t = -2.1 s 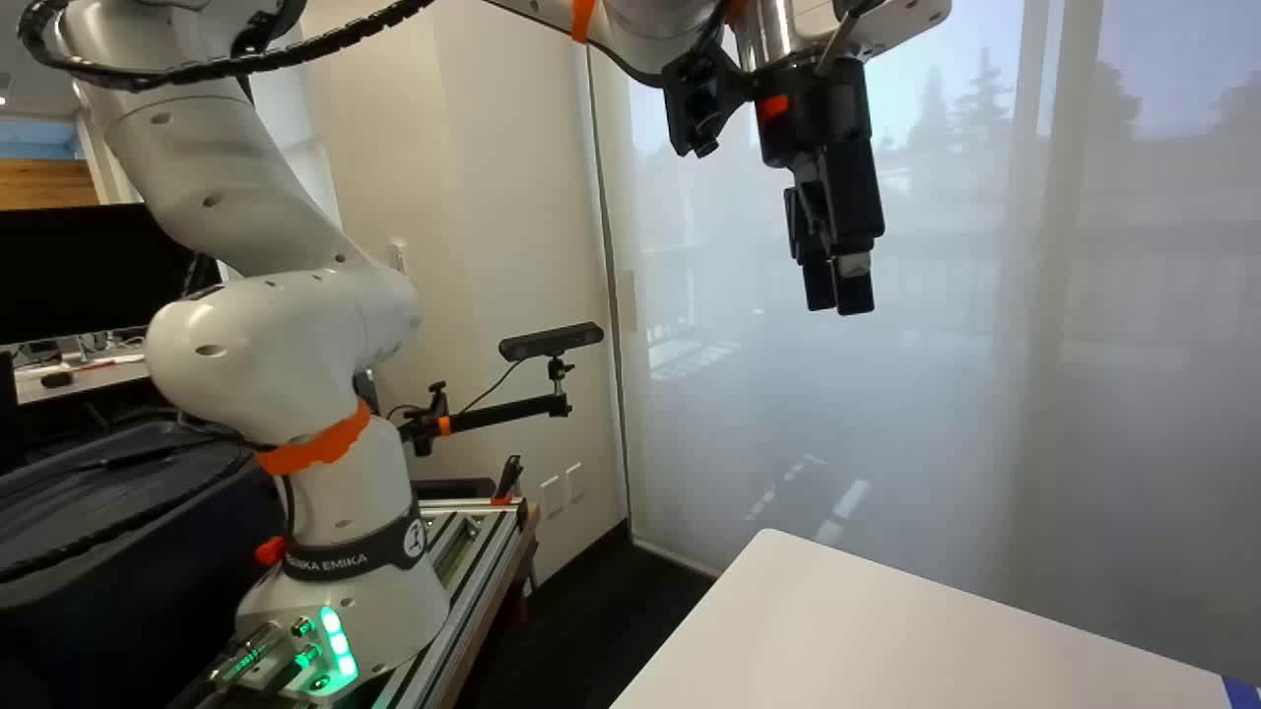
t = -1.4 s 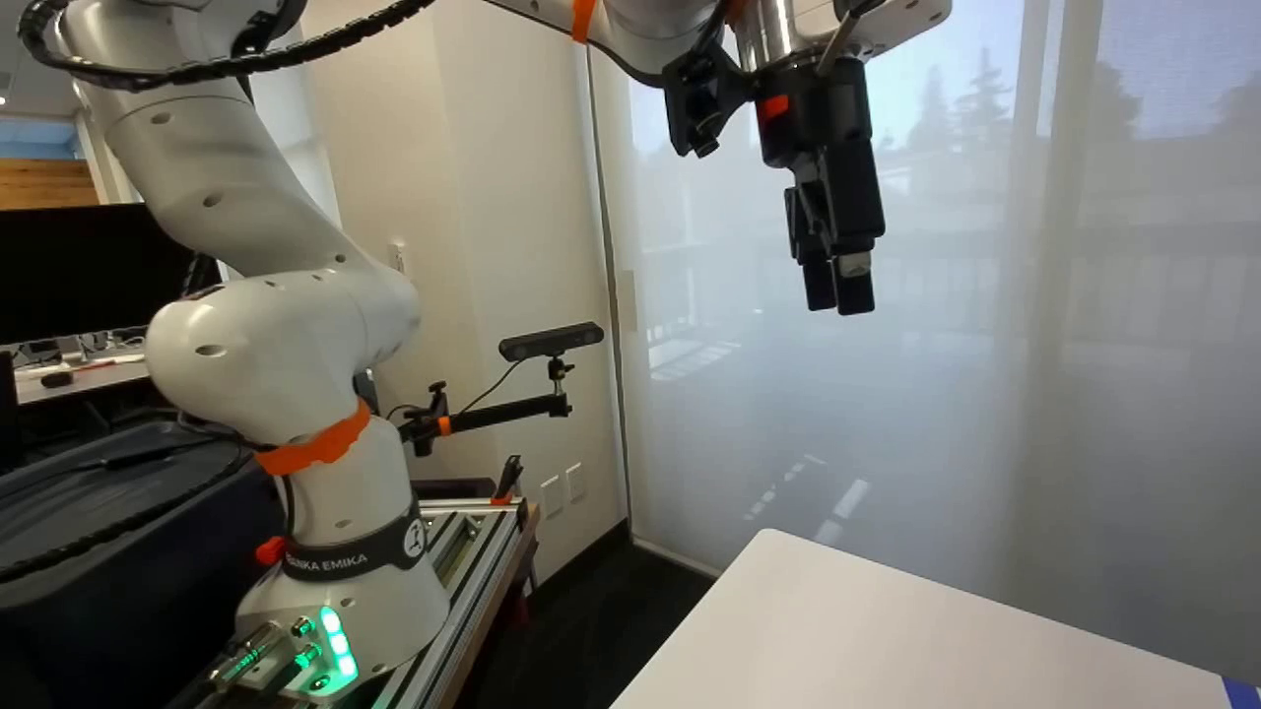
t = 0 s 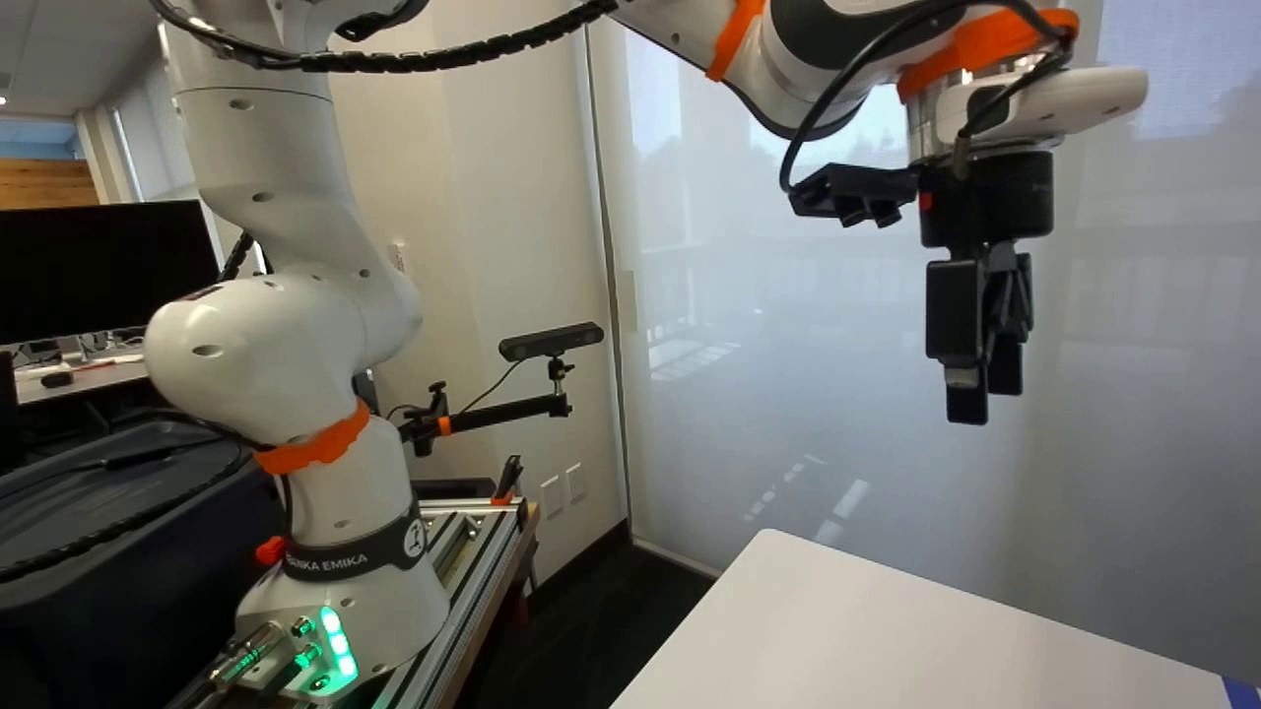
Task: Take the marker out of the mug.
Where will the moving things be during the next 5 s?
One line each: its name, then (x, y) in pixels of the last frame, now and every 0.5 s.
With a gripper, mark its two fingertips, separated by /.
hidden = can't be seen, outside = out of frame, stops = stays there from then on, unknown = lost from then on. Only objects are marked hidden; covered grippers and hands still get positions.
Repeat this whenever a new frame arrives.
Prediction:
gripper: (975, 422)/(1008, 396) (1102, 537)/(1192, 514) (1077, 584)/(1205, 609) (1079, 610)/(1228, 648) (948, 621)/(1089, 691) (939, 621)/(1078, 694) (1093, 701)/outside outside outside outside outside

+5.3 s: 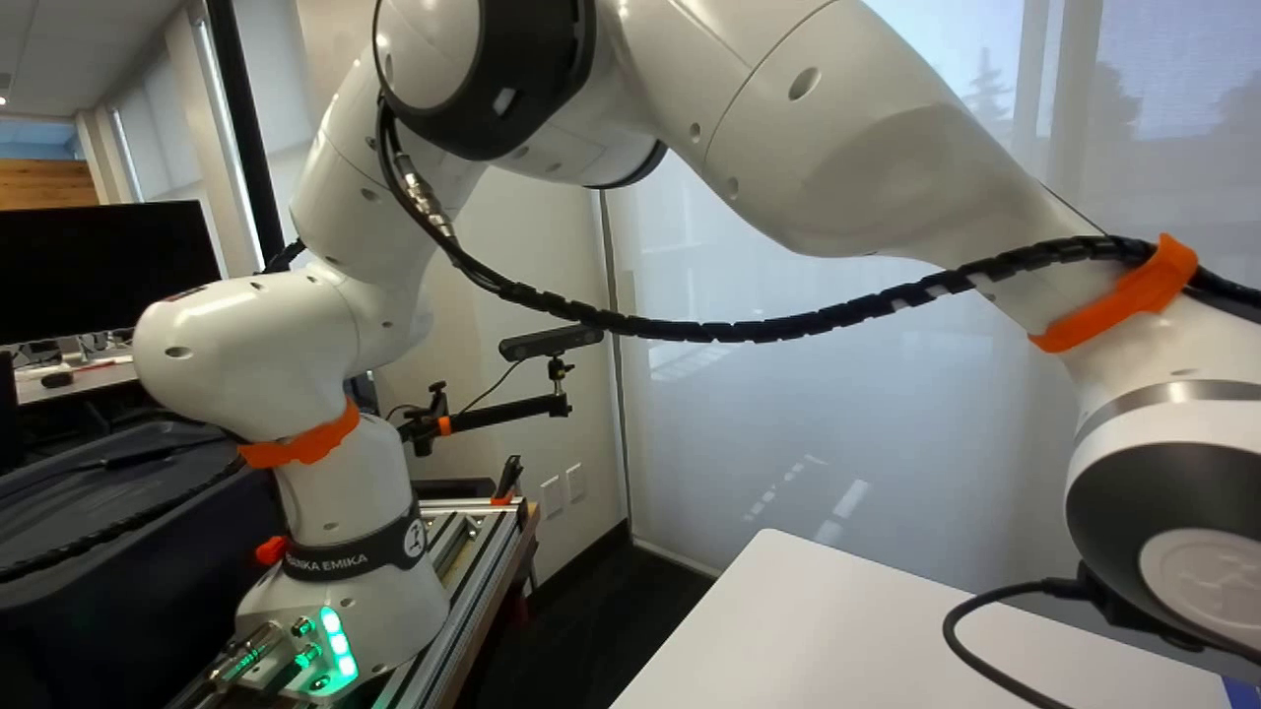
gripper: outside outside outside outside outside outside outside (1020, 699)/(1038, 691) outside outside outside

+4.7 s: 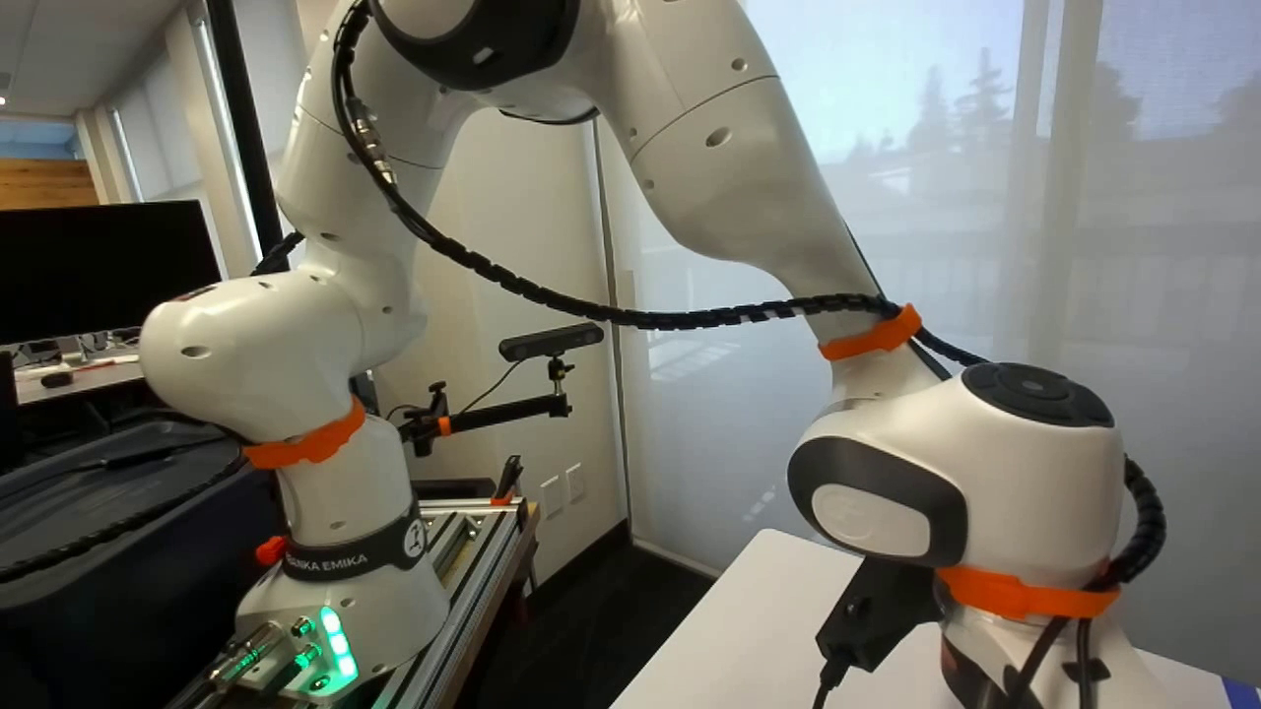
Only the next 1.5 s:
gripper: outside outside outside outside/(1169, 660)

